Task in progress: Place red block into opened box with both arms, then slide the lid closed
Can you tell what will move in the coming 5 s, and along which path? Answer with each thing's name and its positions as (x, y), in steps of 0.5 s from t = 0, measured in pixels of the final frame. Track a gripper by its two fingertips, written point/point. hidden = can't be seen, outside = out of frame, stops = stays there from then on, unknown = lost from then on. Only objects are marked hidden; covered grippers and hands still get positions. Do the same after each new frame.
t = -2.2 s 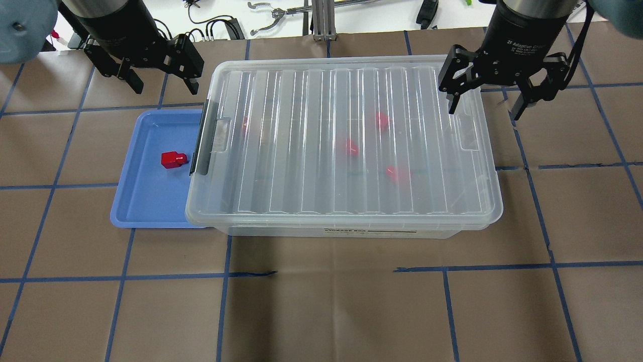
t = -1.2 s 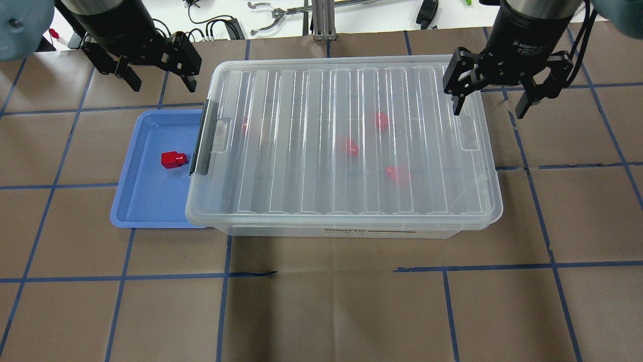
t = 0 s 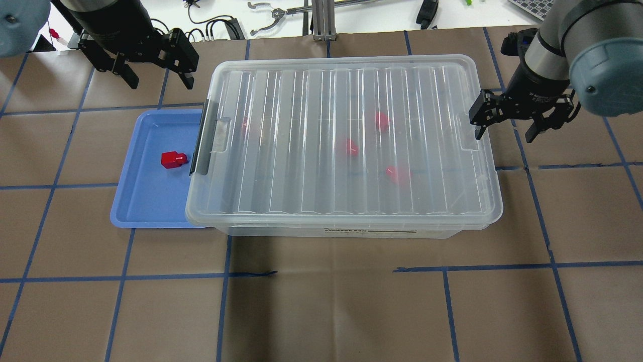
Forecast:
clear plastic lid: (346, 140) (346, 140) (347, 140) (354, 140) (366, 141) (383, 141) (401, 142) (417, 142) (429, 142) (438, 142) (438, 142)
robot's left gripper: (138, 85)/(189, 85) (138, 84)/(189, 84) (139, 84)/(190, 83) (141, 84)/(192, 83) (132, 82)/(181, 85) (125, 86)/(163, 103) (117, 103)/(135, 132) (136, 116)/(141, 150) (159, 129)/(155, 162) (163, 137)/(159, 167) (167, 147)/(163, 173)
robot's right gripper: (480, 135)/(526, 138) (476, 139)/(519, 139) (480, 145)/(524, 143) (486, 148)/(530, 147) (501, 148)/(545, 146) (518, 148)/(562, 146) (537, 150)/(582, 148) (556, 151)/(601, 148) (573, 151)/(619, 149) (581, 146)/(629, 144) (585, 127)/(639, 123)

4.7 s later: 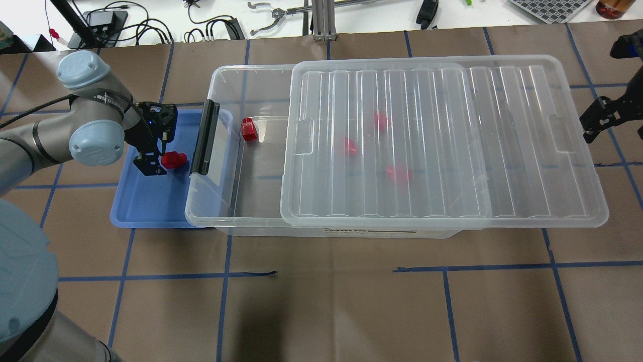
red block: (174, 160) (174, 160) (171, 156) (153, 123) (212, 127) (245, 139) (257, 154) (263, 164) (264, 169) stops
robot's left gripper: (165, 142)/(161, 171) (167, 150)/(164, 171) (161, 146)/(160, 157) (146, 121)/(145, 134) (209, 118)/(209, 131) (248, 141)/(248, 153) (253, 155)/(253, 166) (255, 160)/(255, 171) (257, 162)/(257, 175) (251, 142)/(252, 170) (234, 123)/(235, 154)
robot's right gripper: (589, 138)/(639, 135) (567, 119)/(623, 115) (509, 102)/(567, 105) (461, 96)/(519, 101) (450, 98)/(507, 102) (453, 98)/(510, 102) (455, 97)/(513, 101) (455, 96)/(513, 100) (454, 96)/(512, 100) (453, 97)/(510, 101) (481, 92)/(539, 95)

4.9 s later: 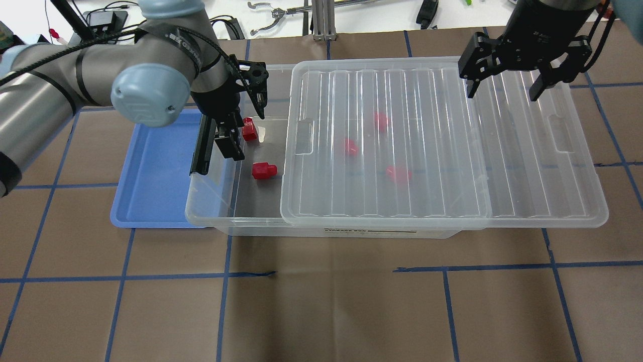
clear plastic lid: (438, 142) (438, 142) (438, 142) (438, 142) (438, 142) (438, 142) (433, 142) (423, 141) (413, 141) (404, 141) (394, 142)
robot's left gripper: (238, 127)/(239, 157) (211, 111)/(223, 143) (188, 105)/(226, 125) (168, 96)/(218, 100) (150, 95)/(201, 95) (146, 100)/(197, 100) stops
robot's right gripper: (471, 94)/(528, 97) (539, 90)/(595, 91) (593, 105)/outside (617, 135)/outside (614, 156)/outside (604, 159)/outside (590, 156)/(637, 157) (580, 156)/(627, 157) (569, 154)/(614, 154) (557, 153)/(602, 152) (549, 157)/(592, 156)

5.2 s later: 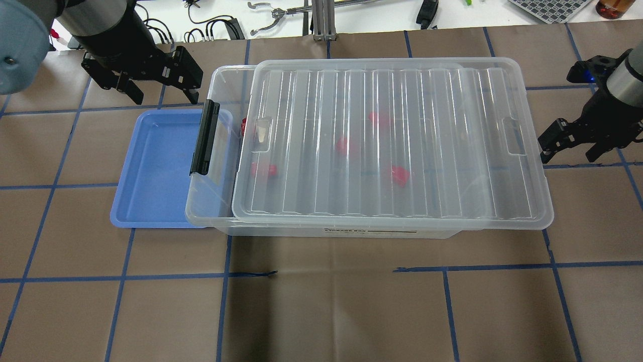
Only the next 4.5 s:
clear plastic lid: (390, 143) (379, 142) (367, 143) (358, 143) (351, 142) stops
robot's right gripper: (544, 159)/(588, 158) (532, 158)/(574, 158) (519, 158)/(562, 157) (509, 160)/(551, 158) (501, 160)/(542, 158) (508, 146)/(551, 143) (504, 111)/(552, 109) (455, 93)/(508, 93) (439, 102)/(493, 102) (445, 105)/(500, 103)

